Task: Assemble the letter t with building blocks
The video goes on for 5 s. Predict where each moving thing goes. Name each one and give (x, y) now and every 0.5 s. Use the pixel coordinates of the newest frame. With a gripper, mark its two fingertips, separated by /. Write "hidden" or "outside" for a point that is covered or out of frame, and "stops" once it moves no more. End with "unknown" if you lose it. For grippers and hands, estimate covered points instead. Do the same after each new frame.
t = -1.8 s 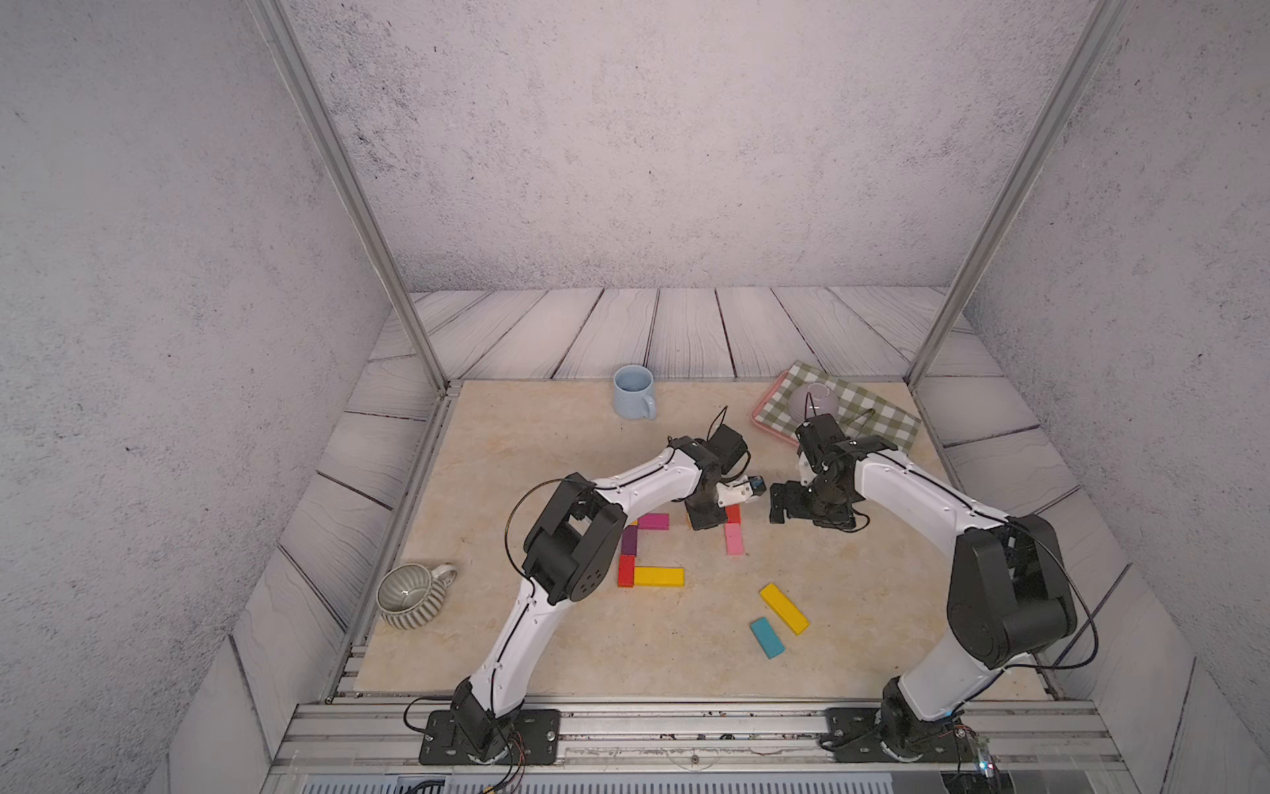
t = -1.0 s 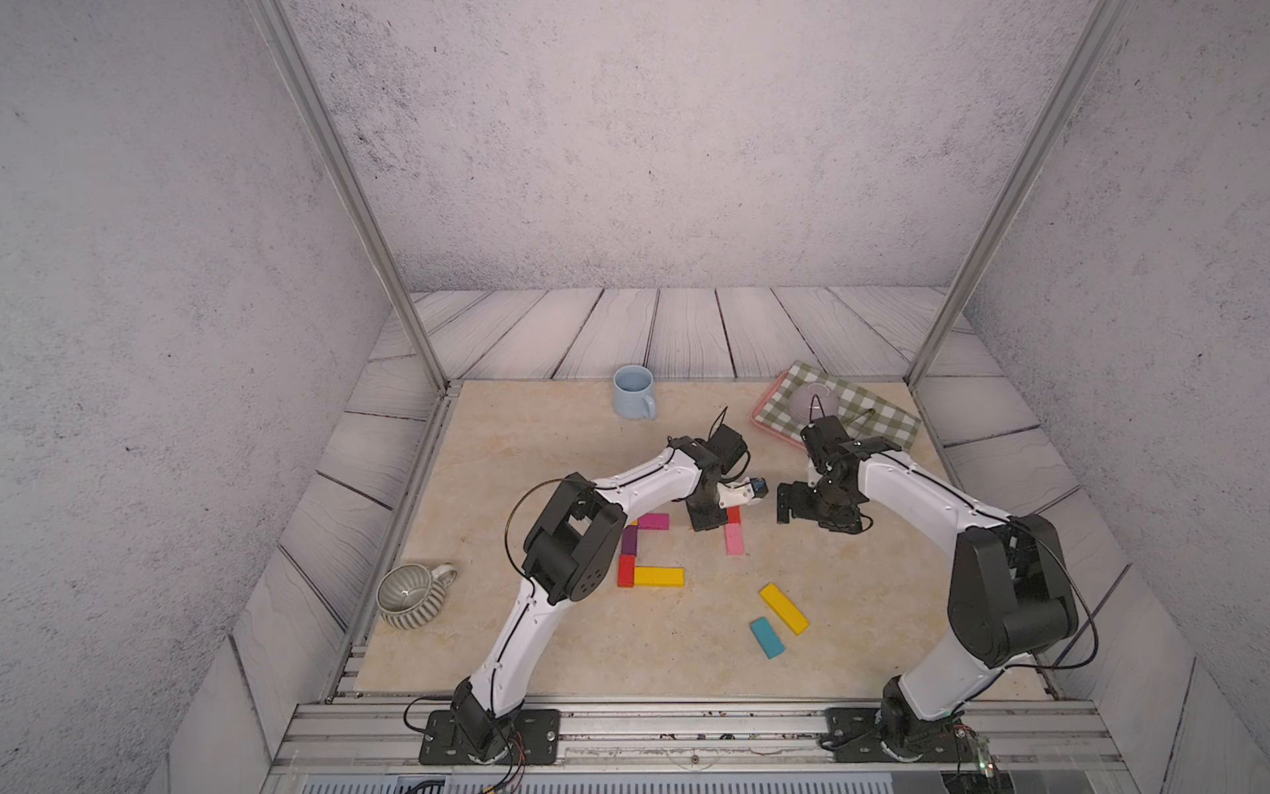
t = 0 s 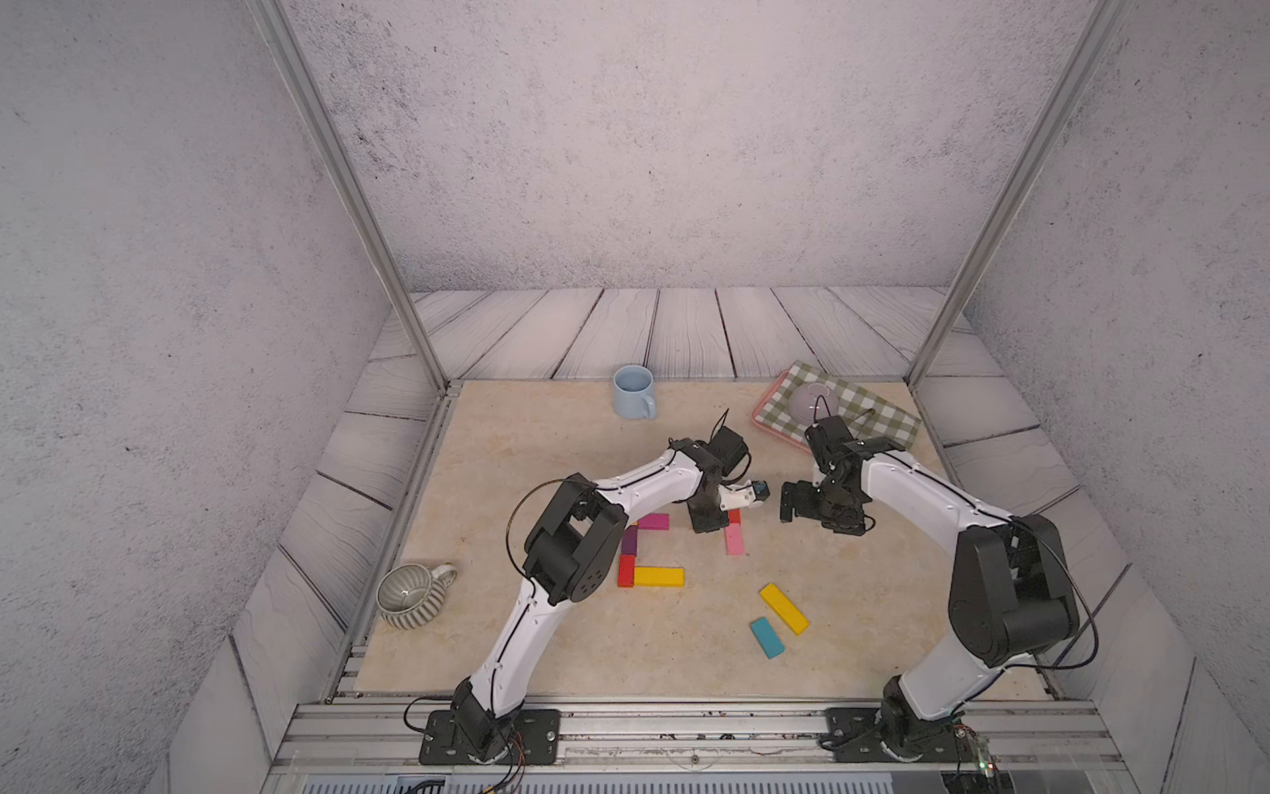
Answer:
robot's left gripper: (712, 515)/(716, 529) (713, 515)/(717, 528) (713, 514)/(716, 528) (713, 514)/(716, 528) (715, 515)/(718, 529) (717, 515)/(719, 530) (714, 507)/(718, 532) (688, 488)/(697, 515) (573, 427)/(623, 437) (560, 462)/(609, 457) (561, 462)/(610, 457)
robot's right gripper: (784, 519)/(834, 530) (784, 522)/(834, 533) (783, 523)/(833, 535) (782, 524)/(832, 536) (782, 525)/(832, 537) (782, 525)/(832, 537) (782, 525)/(832, 537) (745, 553)/(795, 551) (745, 629)/(786, 619) (740, 652)/(779, 641) (752, 649)/(775, 643)

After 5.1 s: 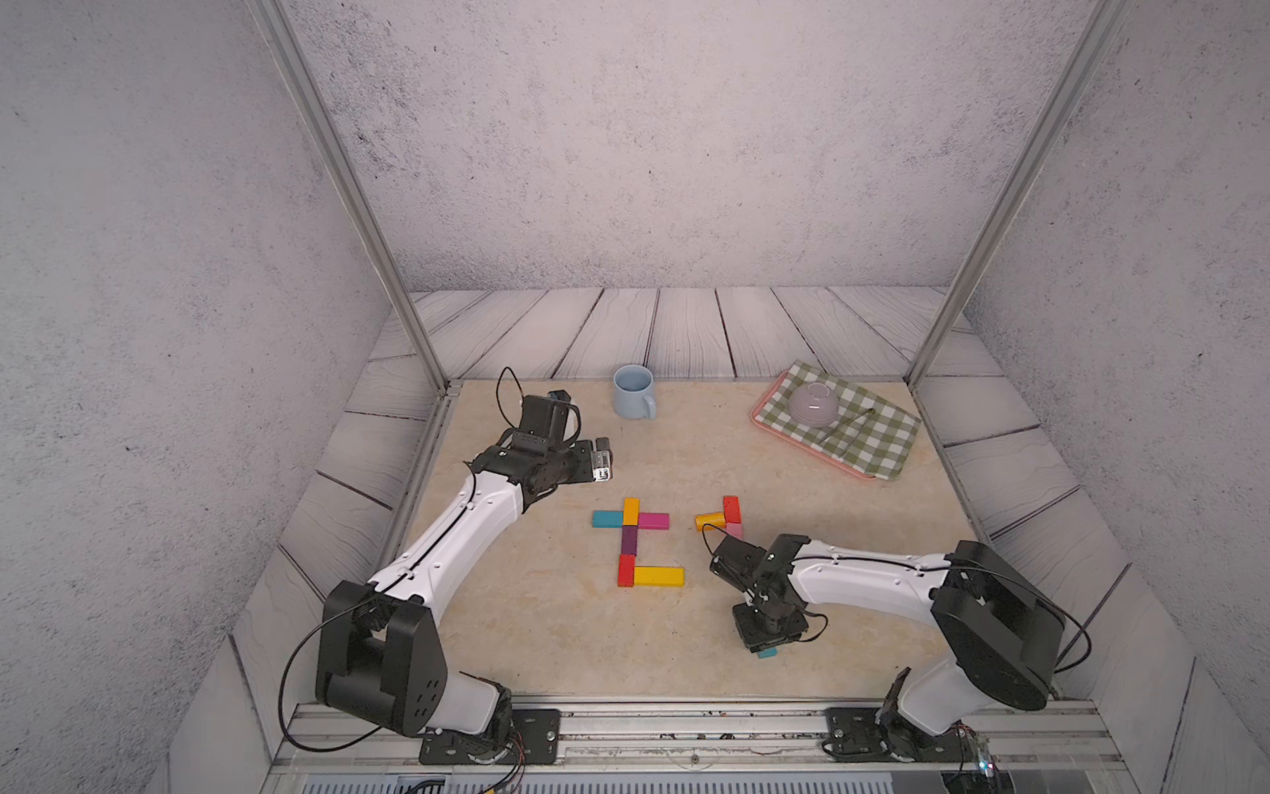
teal block: (762, 637) (774, 550) hidden (784, 508) (775, 514) (763, 517) stops
robot's right gripper: (753, 648)/(773, 642) (754, 569)/(770, 567) (754, 499)/(765, 490) (785, 517)/(789, 503) (778, 522)/(778, 508) (762, 526)/(761, 512) (760, 528)/(758, 515) (756, 532)/(754, 518) (760, 540)/(757, 504) (751, 520)/(767, 481) (755, 588)/(778, 557)

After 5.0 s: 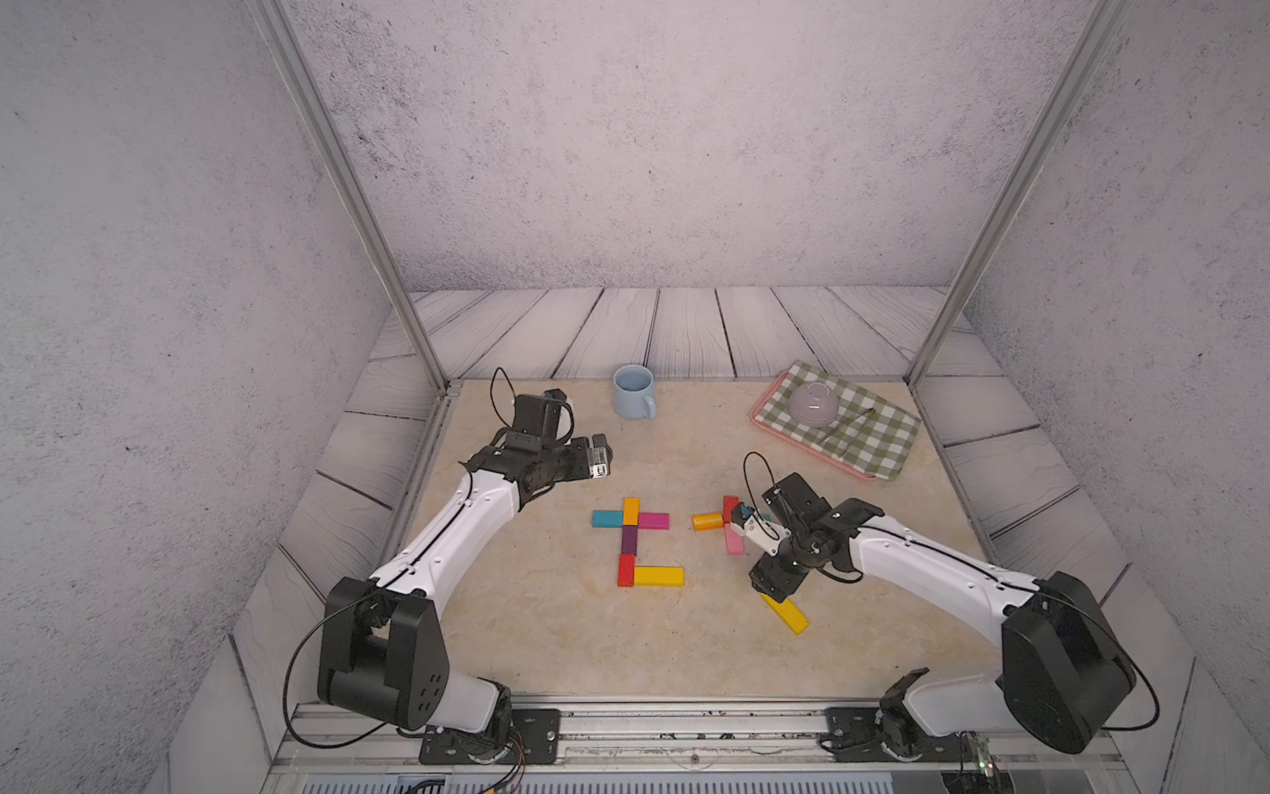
long yellow block: (784, 607) (784, 607) (784, 607) (782, 609) (772, 615) (758, 572) (768, 590) (758, 578) (757, 572) stops
robot's right gripper: (754, 588)/(778, 557) (735, 578)/(770, 547) (747, 605)/(792, 592) (759, 617)/(795, 607) (763, 618)/(778, 613) (753, 579)/(763, 569) (769, 598)/(767, 583) (760, 585)/(756, 571) (760, 578)/(757, 564) stops

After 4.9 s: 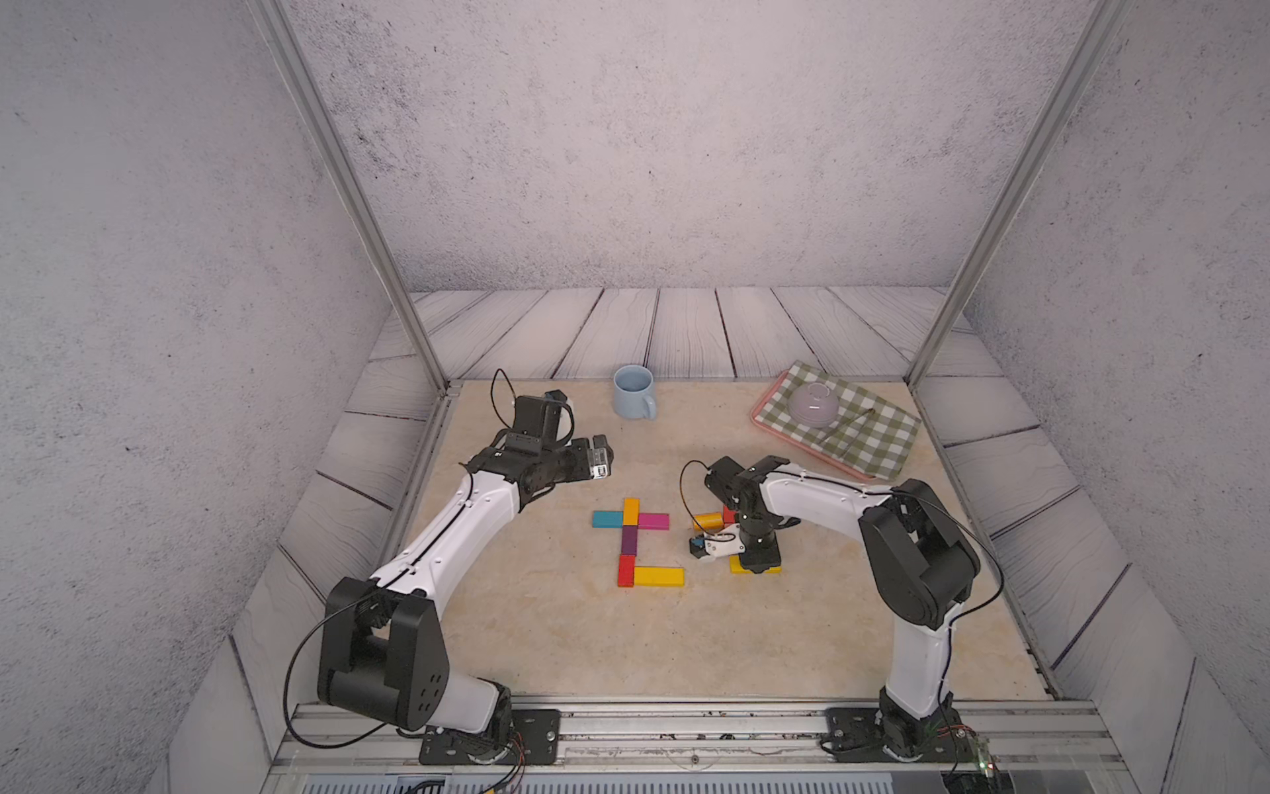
robot's right gripper: (758, 571)/(755, 557) (758, 569)/(755, 555) (755, 571)/(749, 524) (768, 482)/(796, 436) (749, 503)/(783, 477) (755, 520)/(785, 501) (748, 526)/(774, 508) (754, 525)/(764, 516) stops

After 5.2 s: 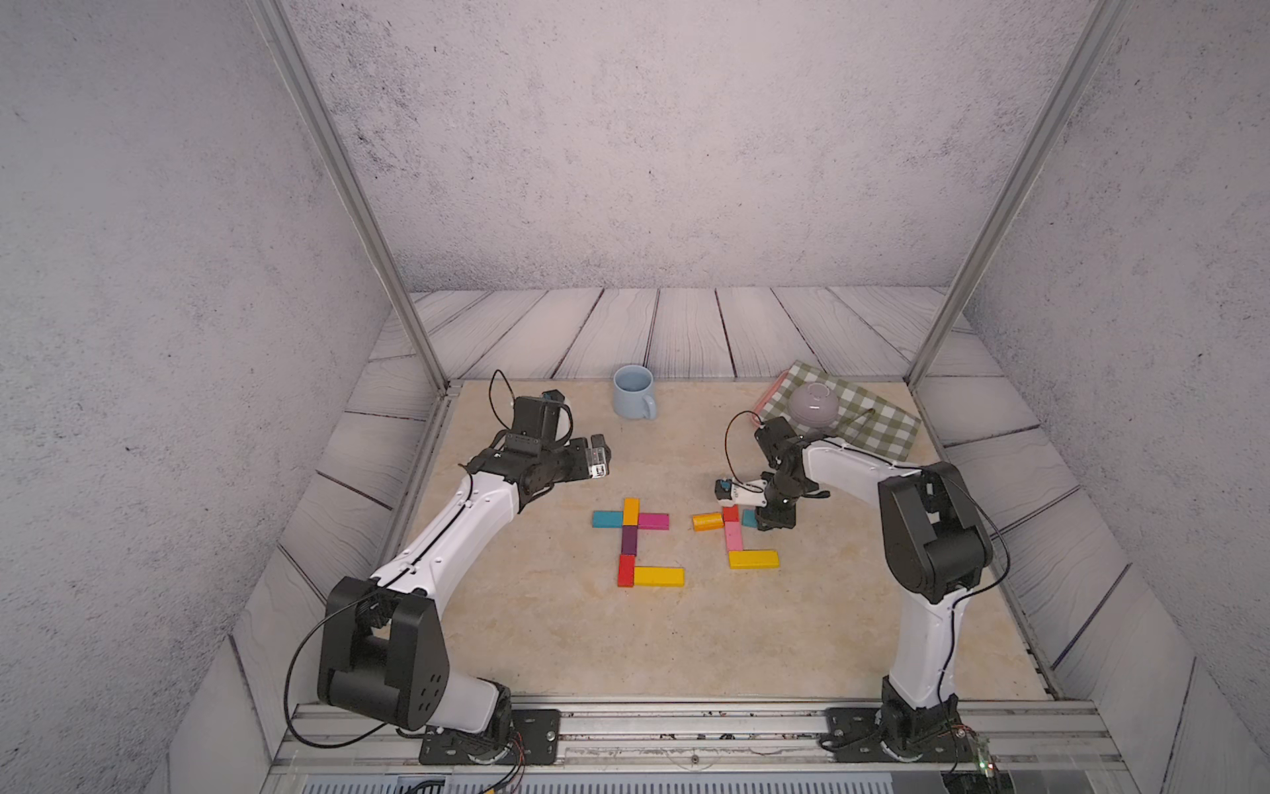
robot's left gripper: (562, 461)/(608, 453) (562, 461)/(608, 453) (562, 460)/(608, 453) (561, 460)/(608, 452) (560, 460)/(607, 452) (493, 485)/(545, 472) (439, 513)/(487, 488) (467, 503)/(516, 491) (478, 495)/(527, 488) stops
robot's right gripper: (759, 530)/(759, 517) (756, 529)/(756, 516) (756, 529)/(755, 516) (755, 529)/(755, 505) (767, 507)/(779, 463) (822, 517)/(872, 513) (824, 492)/(873, 494) stops

